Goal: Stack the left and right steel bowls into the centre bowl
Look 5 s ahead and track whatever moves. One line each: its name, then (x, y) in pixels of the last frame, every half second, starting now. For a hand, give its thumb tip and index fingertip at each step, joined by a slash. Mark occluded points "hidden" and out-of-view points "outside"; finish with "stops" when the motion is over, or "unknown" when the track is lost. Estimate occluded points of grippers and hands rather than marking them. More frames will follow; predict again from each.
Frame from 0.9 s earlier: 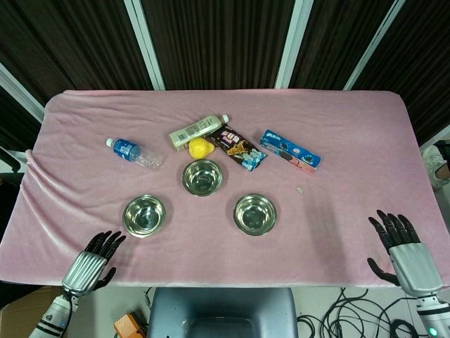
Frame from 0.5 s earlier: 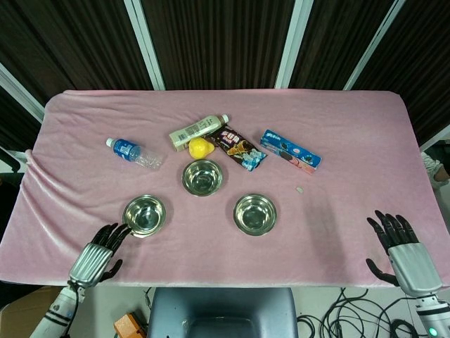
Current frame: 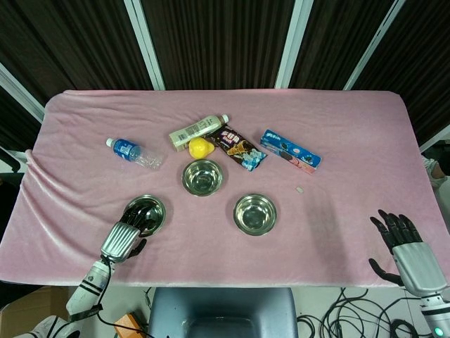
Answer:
steel bowl: (144, 215) (153, 205) (179, 171) (200, 176) stops
steel bowl: (255, 214) (255, 214) (255, 214) (255, 214) (255, 214) (255, 214) (254, 214) (256, 211) (271, 197) (234, 171) (207, 170)
left hand: (146, 239)/(153, 221) (146, 221)/(146, 211) (172, 188)/(171, 178) (192, 192)/(191, 179) (176, 203)/(178, 175) (125, 218)/(124, 183) (106, 223)/(104, 188) (103, 223)/(101, 189) (99, 223)/(97, 189) (89, 223)/(84, 188) (77, 223)/(71, 188)
right hand: (370, 258)/(371, 217) (371, 260)/(372, 218) (378, 258)/(381, 215) (385, 258)/(390, 214) (369, 255)/(370, 213) (314, 245)/(304, 212) (275, 237)/(264, 207) (259, 230)/(251, 204) (258, 210)/(253, 190) (216, 184)/(211, 166) (190, 183)/(184, 167)

